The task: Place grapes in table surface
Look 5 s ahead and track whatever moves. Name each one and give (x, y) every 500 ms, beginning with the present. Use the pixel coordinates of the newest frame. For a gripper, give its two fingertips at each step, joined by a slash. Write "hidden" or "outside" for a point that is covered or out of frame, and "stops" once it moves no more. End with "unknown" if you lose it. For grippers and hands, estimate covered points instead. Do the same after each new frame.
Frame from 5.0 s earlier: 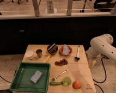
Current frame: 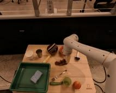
robot's right gripper: (67, 63)/(62, 53) (66, 63)/(62, 54) (66, 64)/(62, 55) (65, 65)/(61, 56) (65, 66)/(60, 56) (64, 66)/(60, 57) (63, 64)/(62, 60) (64, 62)/(64, 60) (65, 62)/(64, 61) (65, 63)/(64, 61) (65, 63)/(65, 62)

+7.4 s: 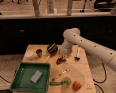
bunch of dark red grapes: (61, 61) (61, 62) (62, 64) (62, 65) (63, 66) (64, 66) (64, 66) stops
robot's right gripper: (63, 60)/(61, 59) (63, 60)/(61, 60) (63, 62)/(62, 61) (64, 63)/(63, 63) (65, 64)/(63, 63) (69, 66)/(62, 61) (70, 67)/(61, 60) (71, 67)/(61, 60) (72, 66)/(62, 59) stops

